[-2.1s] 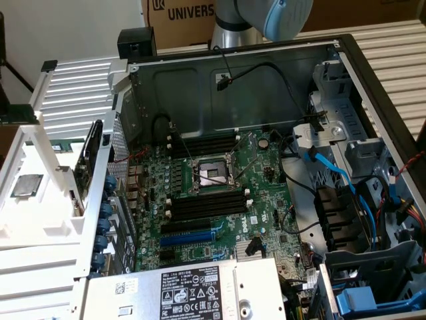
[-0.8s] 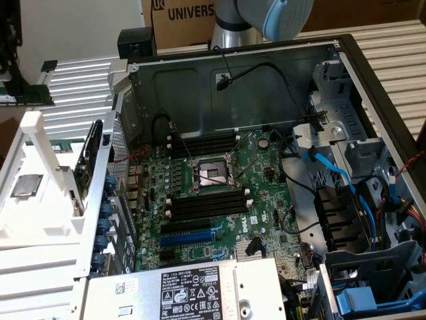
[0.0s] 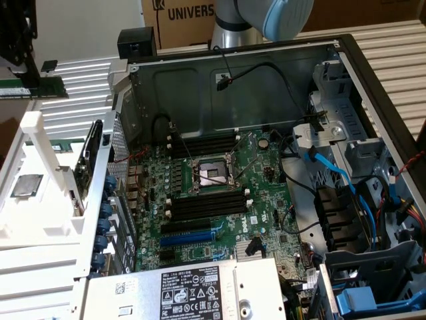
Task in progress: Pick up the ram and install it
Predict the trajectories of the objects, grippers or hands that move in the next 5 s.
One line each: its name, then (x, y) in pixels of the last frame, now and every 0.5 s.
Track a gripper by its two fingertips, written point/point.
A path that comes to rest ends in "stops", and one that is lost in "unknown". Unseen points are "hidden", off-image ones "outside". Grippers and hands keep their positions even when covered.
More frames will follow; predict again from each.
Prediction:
green RAM stick: (26, 89) (34, 84) (43, 81) (52, 78) (62, 76) (74, 73) (83, 70) (94, 68) (107, 65) (119, 63) (134, 62)
black robot gripper: (31, 87)/(32, 84) (40, 83)/(41, 80) (49, 79)/(50, 76) (59, 76)/(60, 73) (69, 73)/(70, 70) (81, 71)/(82, 67) (91, 68)/(92, 65) (102, 66)/(103, 62) (115, 63)/(116, 60) (128, 61)/(129, 58) (143, 60)/(144, 56)

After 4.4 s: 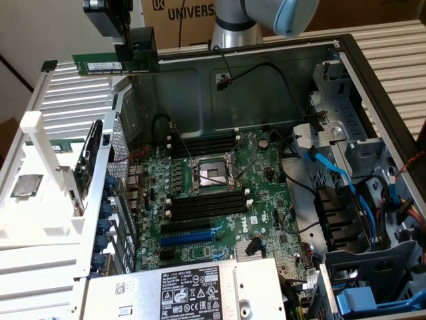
green RAM stick: (116, 63) (131, 62) (147, 62) (163, 63) (170, 65) (172, 67) (176, 71) (180, 78) (185, 85) (190, 91) (192, 98)
black robot gripper: (125, 61)/(126, 58) (140, 60)/(141, 57) (157, 60)/(157, 56) (172, 61)/(172, 58) (180, 63)/(180, 60) (183, 64)/(183, 61) (187, 69)/(187, 65) (191, 76)/(191, 72) (196, 82)/(196, 79) (201, 89)/(201, 86) (203, 96)/(203, 92)

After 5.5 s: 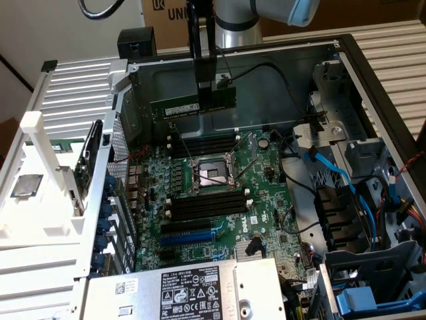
green RAM stick: (194, 104) (199, 110) (203, 115) (204, 119) (205, 120) (207, 120) (208, 120) (209, 121) (209, 121) (206, 122) (206, 125)
black robot gripper: (206, 102)/(206, 99) (211, 108)/(211, 105) (215, 113)/(215, 110) (216, 117)/(216, 114) (217, 119)/(217, 115) (219, 119)/(219, 116) (220, 119)/(220, 116) (221, 119)/(221, 116) (221, 119)/(221, 116) (218, 121)/(218, 118) (218, 123)/(218, 120)

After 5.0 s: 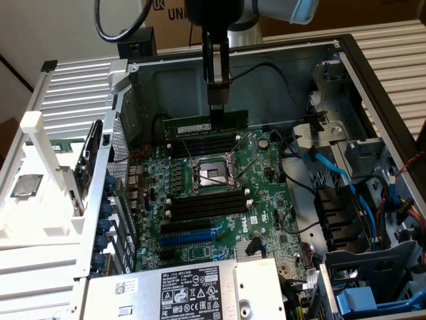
green RAM stick: (206, 125) (207, 130) (209, 139) (212, 158) (214, 176) (211, 182) (209, 183) (208, 182) (208, 184) (209, 187) (209, 190)
black robot gripper: (218, 123)/(218, 120) (218, 128)/(218, 125) (220, 138)/(220, 135) (223, 157)/(223, 154) (226, 176)/(226, 173) (222, 182)/(222, 178) (220, 183)/(220, 180) (218, 182)/(218, 179) (219, 184)/(219, 181) (220, 187)/(220, 184) (221, 189)/(221, 186)

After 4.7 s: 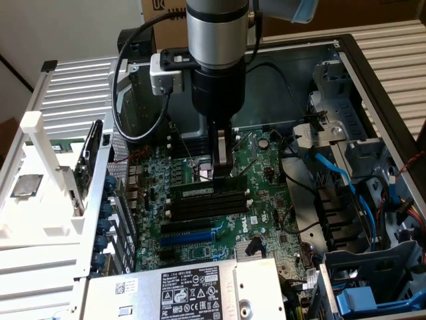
green RAM stick: (209, 188) (209, 191) (209, 193) (208, 195) stops
black robot gripper: (220, 188)/(220, 185) (221, 190)/(221, 187) (220, 193)/(220, 189) (220, 195)/(220, 191) stops

